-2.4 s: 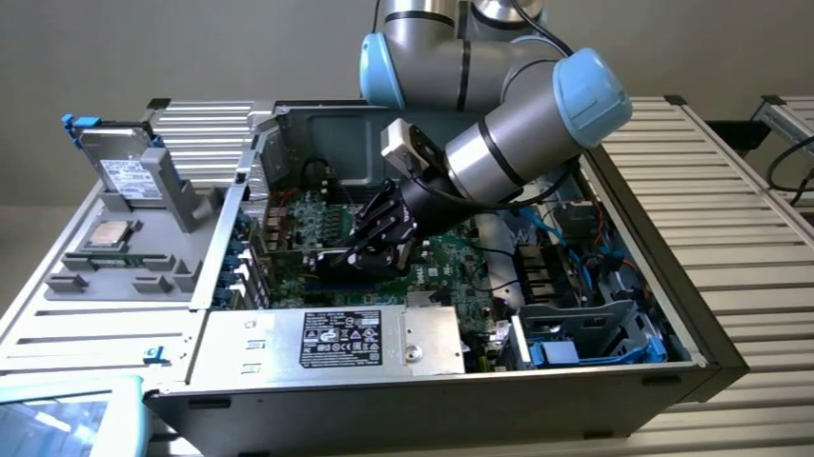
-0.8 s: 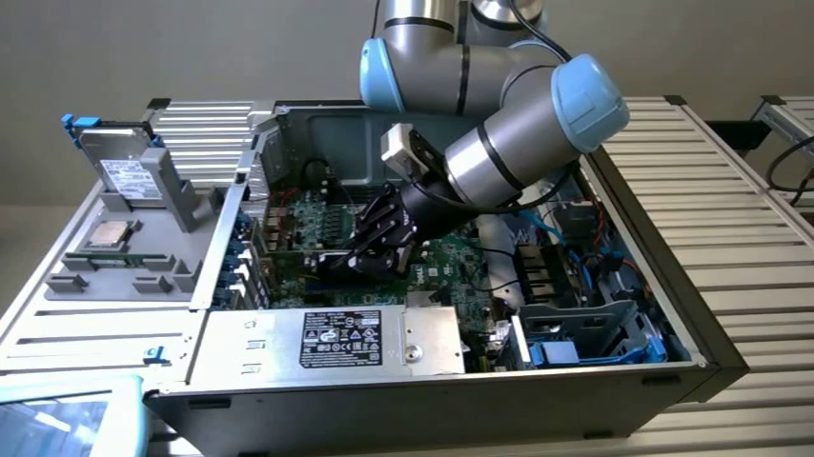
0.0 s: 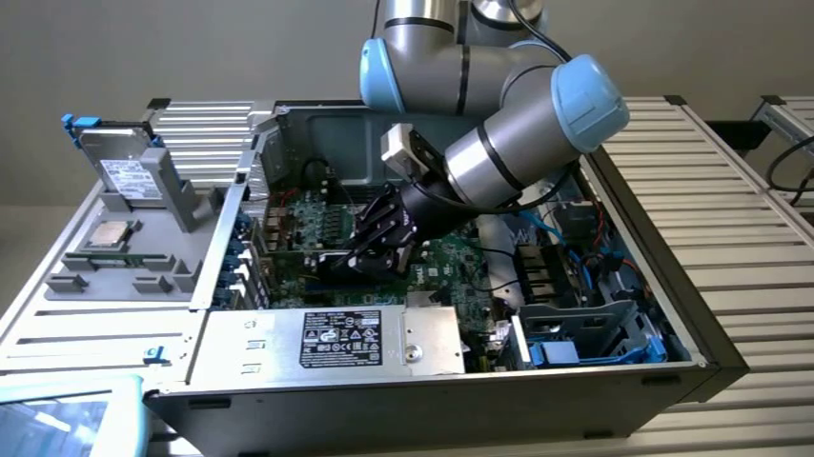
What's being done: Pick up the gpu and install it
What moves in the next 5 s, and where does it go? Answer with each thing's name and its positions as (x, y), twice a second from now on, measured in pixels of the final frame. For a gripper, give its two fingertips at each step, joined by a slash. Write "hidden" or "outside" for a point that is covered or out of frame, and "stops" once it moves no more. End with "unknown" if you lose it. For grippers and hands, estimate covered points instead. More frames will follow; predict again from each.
gripper: (342, 259)/(341, 271) (342, 259)/(341, 271) (341, 259)/(340, 270) (341, 259)/(340, 271) (341, 259)/(340, 271) (341, 259)/(340, 271) (342, 254)/(340, 275) (341, 249)/(339, 270) (339, 237)/(338, 258) (338, 227)/(337, 248) (341, 229)/(341, 250)

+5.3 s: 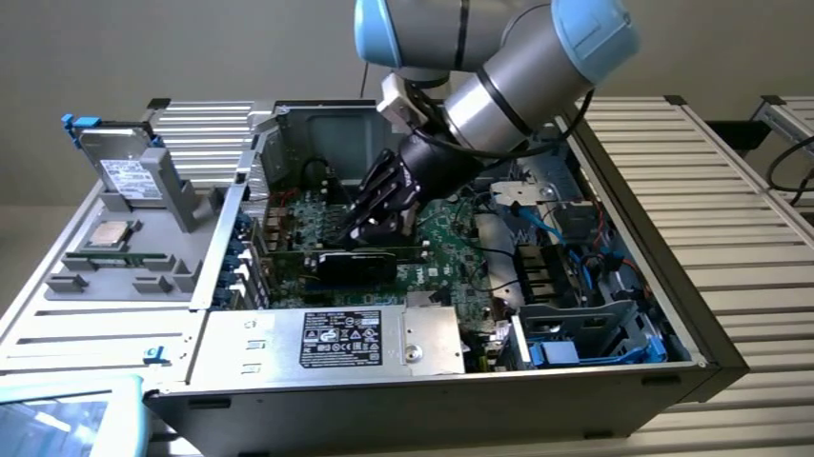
gripper: (343, 230)/(343, 249) (345, 235)/(345, 238) (351, 240)/(351, 243) (351, 230)/(351, 233) (350, 215)/(350, 218) (348, 201)/(349, 203) (349, 198)/(350, 199) (354, 202)/(354, 203) (360, 205)/(360, 206) (371, 212)/(372, 213) (383, 218)/(384, 219)

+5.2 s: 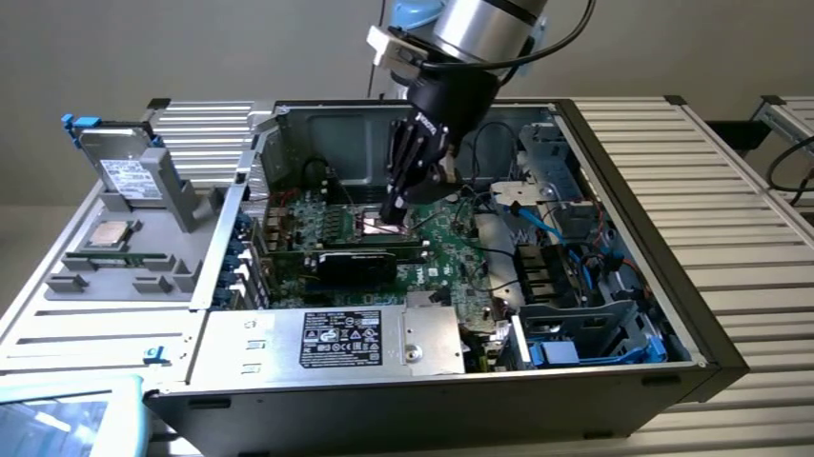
gripper: (389, 220)/(390, 221) (402, 225)/(403, 226) (411, 228)/(411, 229) (413, 229)/(414, 230) (414, 223)/(415, 224) (421, 222)/(422, 223) (424, 223)/(425, 223) (422, 226)/(423, 226) (421, 226)/(422, 227) (423, 221)/(423, 222) (423, 213)/(424, 214)

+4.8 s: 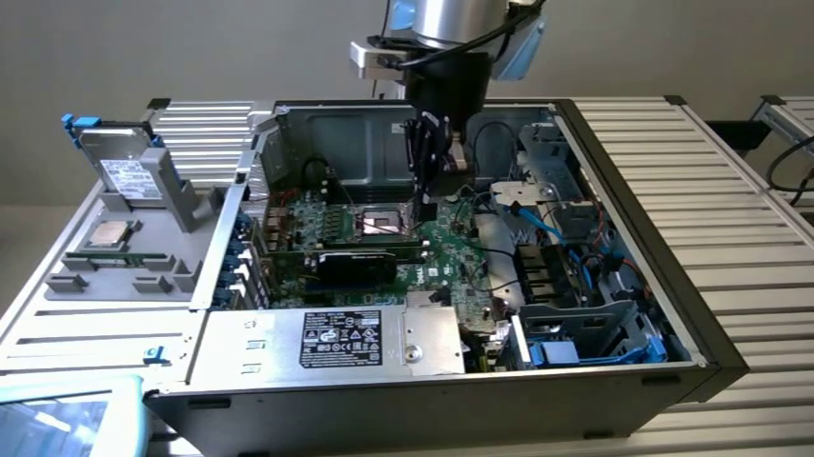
gripper: (423, 218)/(424, 219) (423, 204)/(424, 205) (422, 202)/(422, 203) (428, 202)/(428, 203) (430, 202)/(431, 203) (429, 203)/(430, 204) (429, 199)/(429, 200) (427, 193)/(428, 194) (423, 193)/(423, 194) (414, 193)/(414, 194) (401, 194)/(402, 195)

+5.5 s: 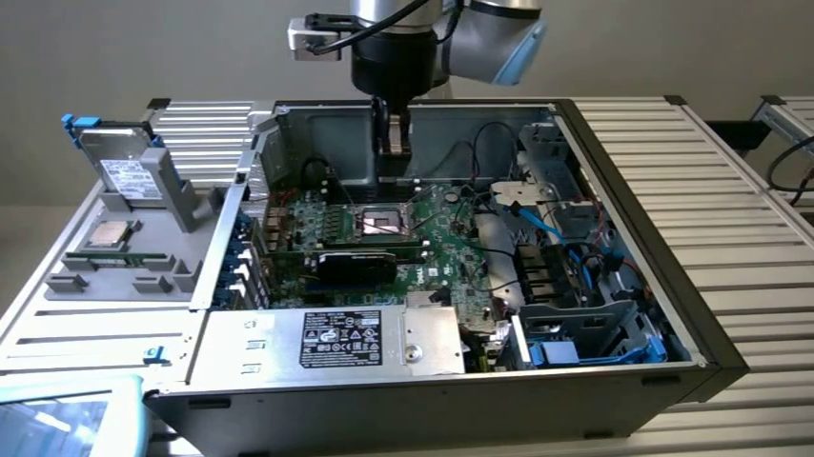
gripper: (385, 195)/(385, 196) (368, 196)/(368, 197) (350, 197)/(350, 198) (336, 202)/(336, 203) (323, 211)/(323, 212) (314, 217)/(314, 218) stops

